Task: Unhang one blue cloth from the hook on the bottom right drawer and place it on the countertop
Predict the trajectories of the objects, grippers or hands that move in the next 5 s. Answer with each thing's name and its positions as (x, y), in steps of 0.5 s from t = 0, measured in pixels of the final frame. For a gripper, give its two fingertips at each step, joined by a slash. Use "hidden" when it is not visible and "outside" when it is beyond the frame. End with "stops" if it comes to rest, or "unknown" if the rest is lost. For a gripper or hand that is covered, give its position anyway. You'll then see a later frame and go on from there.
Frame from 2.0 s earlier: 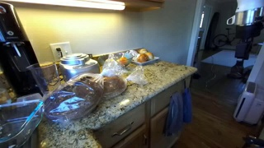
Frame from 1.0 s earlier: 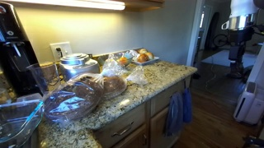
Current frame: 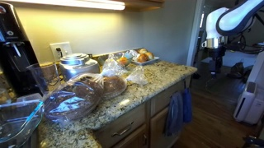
robot gripper: (213, 78)/(214, 73) (209, 78)/(212, 74) (204, 86)/(206, 81) (202, 92)/(204, 86) (201, 93)/(204, 88) (200, 99)/(202, 93) (198, 101)/(200, 95) (195, 101)/(197, 95) (190, 101)/(193, 95) (189, 101)/(191, 96) (189, 101)/(190, 98)

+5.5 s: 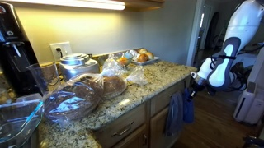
blue cloth pot holder: (189, 106) (190, 104) (195, 98) (197, 91) (196, 80) (190, 69) (179, 65) (172, 67) (169, 69) stops
robot gripper: (189, 101)/(189, 99) (192, 98)/(193, 96) (197, 92)/(197, 91) (199, 83)/(200, 82) (196, 72)/(196, 70) (188, 62)/(189, 61) (177, 59)/(178, 57) (167, 63)/(168, 62) (164, 68)/(164, 66) (166, 69)/(165, 64) (168, 69)/(168, 63)

